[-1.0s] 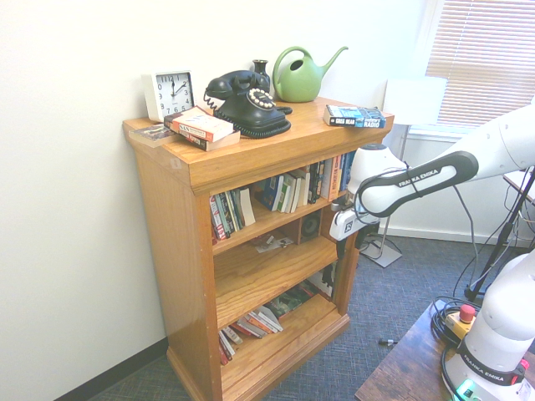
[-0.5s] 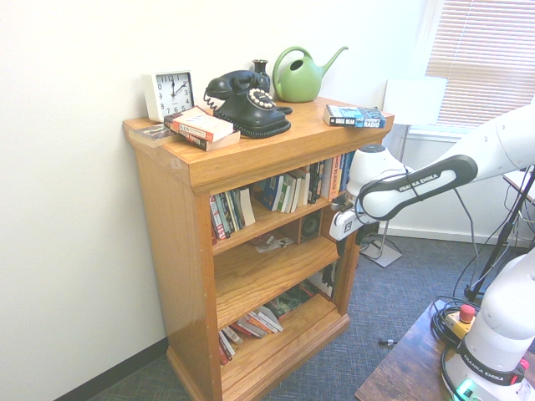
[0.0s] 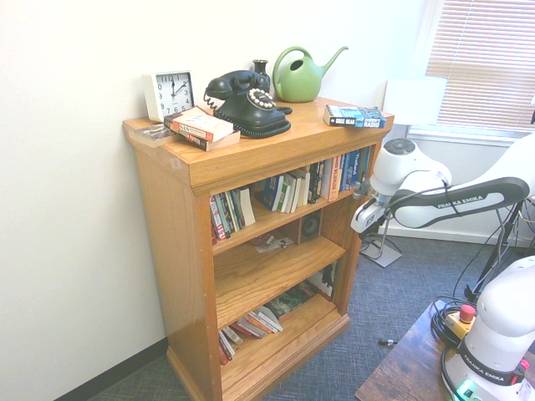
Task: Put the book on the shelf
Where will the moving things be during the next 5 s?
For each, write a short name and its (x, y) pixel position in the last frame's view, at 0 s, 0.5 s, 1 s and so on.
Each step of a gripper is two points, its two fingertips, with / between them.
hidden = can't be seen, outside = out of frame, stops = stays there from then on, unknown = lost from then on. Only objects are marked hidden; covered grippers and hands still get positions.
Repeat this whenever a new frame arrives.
robot gripper: (360, 241)/(374, 231) (381, 202)/(393, 185) (396, 169)/(406, 149) (393, 150)/(404, 125) (383, 141)/(394, 113) (379, 131)/(390, 103) (372, 129)/(382, 101) (369, 127)/(379, 100) (369, 126)/(378, 103) (368, 124)/(375, 109) (368, 123)/(373, 112)

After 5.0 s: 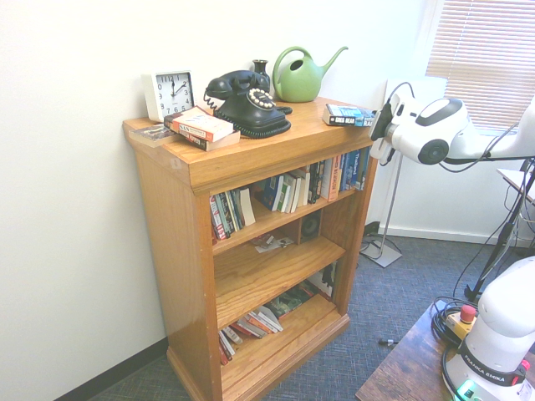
blue paperback book: (353, 115) (359, 117) (373, 129) (362, 165) (332, 196) (313, 202) (293, 206) (278, 207) (268, 207) (259, 206) (254, 205)
robot gripper: (368, 123)/(373, 112) (373, 125)/(378, 116) (387, 140)/(392, 132) (376, 175)/(382, 167) (344, 205)/(351, 197) (324, 211)/(331, 204) (303, 212)/(311, 206) (288, 211)/(295, 206) (276, 211)/(283, 206) (265, 210)/(273, 205) (258, 211)/(270, 203)

